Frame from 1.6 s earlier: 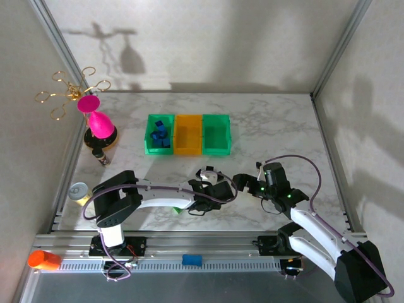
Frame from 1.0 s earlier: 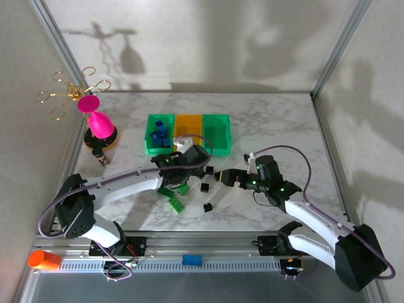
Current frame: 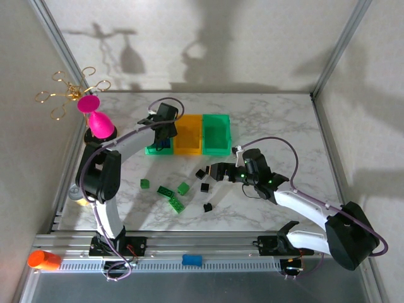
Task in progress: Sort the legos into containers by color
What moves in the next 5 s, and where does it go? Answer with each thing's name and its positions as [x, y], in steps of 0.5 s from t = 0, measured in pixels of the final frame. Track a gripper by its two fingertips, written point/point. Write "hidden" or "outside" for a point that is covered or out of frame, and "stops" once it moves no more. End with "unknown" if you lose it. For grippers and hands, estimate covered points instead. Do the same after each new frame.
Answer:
robot's left gripper: [158, 133]/[170, 129] [156, 128]/[168, 124] [185, 155]/[199, 156] [192, 172]/[206, 175] [196, 172]/[208, 174] [197, 172]/[205, 174] [192, 165]/[200, 166] [180, 130]/[189, 130] [182, 127]/[192, 127] [181, 128]/[191, 127] [194, 146]/[205, 147]
robot's right gripper: [210, 169]/[226, 170] [211, 167]/[227, 167] [221, 169]/[238, 173] [224, 175]/[240, 180] [224, 175]/[239, 180] [224, 175]/[240, 180] [223, 172]/[239, 176] [218, 164]/[233, 168] [216, 163]/[232, 167] [216, 162]/[232, 166] [225, 164]/[240, 169]

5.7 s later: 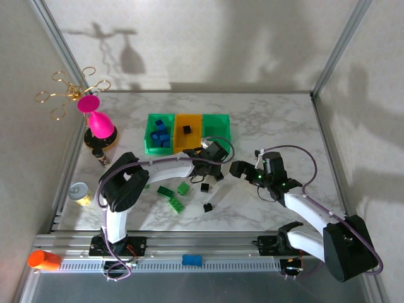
robot's left gripper: [204, 165]/[216, 166] [204, 166]/[215, 168] [206, 166]/[214, 168] [202, 164]/[210, 165] [184, 135]/[192, 135] [183, 130]/[192, 129] [184, 136]/[194, 135] [196, 173]/[208, 175] [200, 186]/[213, 188] [201, 188]/[210, 189] [202, 184]/[209, 185]
robot's right gripper: [231, 168]/[246, 174] [231, 167]/[246, 174] [230, 167]/[245, 174] [230, 167]/[245, 172] [217, 164]/[232, 167] [216, 164]/[232, 166] [218, 163]/[234, 165] [226, 170]/[243, 174] [233, 172]/[249, 177] [233, 173]/[249, 179] [231, 171]/[246, 175]

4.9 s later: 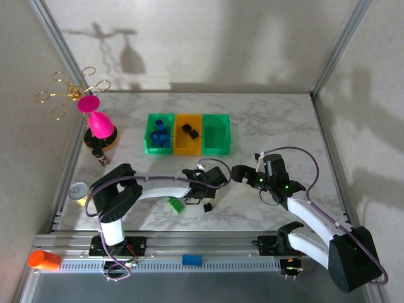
robot's left gripper: [202, 187]/[209, 188] [192, 160]/[199, 160] [185, 131]/[193, 130] [184, 132]/[193, 131] [188, 127]/[198, 126] [210, 158]/[222, 160] [214, 172]/[225, 176] [213, 175]/[225, 178] [215, 175]/[224, 178] [214, 171]/[223, 173] [193, 138]/[203, 138]
robot's right gripper: [232, 172]/[248, 177] [228, 167]/[242, 171] [223, 163]/[237, 167] [223, 163]/[238, 167] [224, 165]/[239, 168] [238, 167]/[253, 174] [247, 169]/[261, 178] [248, 168]/[261, 177] [248, 169]/[261, 178] [247, 169]/[260, 177] [229, 162]/[242, 167]

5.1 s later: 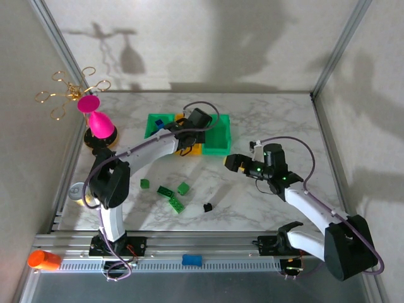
robot's left gripper: [189, 132]/[199, 132] [183, 128]/[193, 128] [183, 126]/[194, 126] [188, 147]/[199, 147] [200, 191]/[213, 193] [201, 205]/[215, 208] [205, 207]/[215, 209] [206, 199]/[215, 200] [187, 153]/[196, 152] [185, 127]/[194, 127] [183, 128]/[193, 127]
robot's right gripper: [225, 161]/[238, 165] [223, 156]/[237, 161] [224, 155]/[237, 160] [228, 163]/[242, 167] [230, 177]/[246, 181] [231, 180]/[246, 184] [231, 180]/[247, 184] [231, 177]/[246, 181] [224, 167]/[238, 170] [221, 163]/[234, 166] [219, 160]/[233, 163]

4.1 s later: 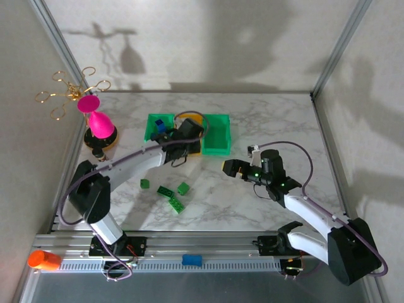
small green lego brick: [183, 188] [183, 188] [183, 188] [183, 188] [183, 188] hidden [184, 184] [187, 173] [198, 156] [213, 133] hidden
robot's left gripper: [186, 143]/[195, 142] [185, 127]/[194, 126] [180, 127]/[191, 126] [163, 142]/[178, 140] [147, 161]/[169, 155] [140, 166]/[162, 158] [139, 167]/[161, 159] [139, 167]/[161, 159] [148, 164]/[169, 157] [165, 161]/[186, 156] [166, 159]/[187, 154]
robot's right gripper: [223, 165]/[236, 169] [221, 163]/[235, 166] [217, 161]/[232, 163] [195, 171]/[212, 167] [182, 189]/[197, 180] [178, 193]/[191, 182] [180, 192]/[188, 184] [180, 186]/[187, 180] [197, 160]/[206, 156] [210, 135]/[220, 134] [212, 129]/[223, 128]

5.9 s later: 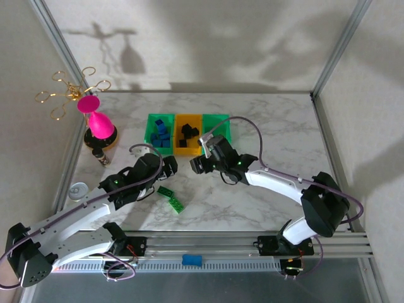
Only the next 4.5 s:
long dark green lego brick: [166, 192] [166, 192] [166, 192] [166, 192] [168, 189] [177, 175] [187, 160] [205, 139] [214, 128] hidden
robot's left gripper: [149, 167]/[171, 160] [139, 176]/[160, 166] [132, 179]/[153, 168] [126, 182]/[146, 169] [125, 182]/[145, 168] [125, 182]/[146, 168] [131, 175]/[152, 163] [148, 164]/[169, 154] [155, 159]/[176, 150] [155, 158]/[176, 149]
robot's right gripper: [193, 162]/[207, 155] [180, 189]/[192, 179] [170, 201]/[182, 189] [160, 200]/[172, 187] [163, 197]/[171, 188] [167, 191]/[172, 186] [176, 172]/[182, 169] [206, 142]/[213, 141] [212, 129]/[219, 129] [211, 128]/[221, 127]

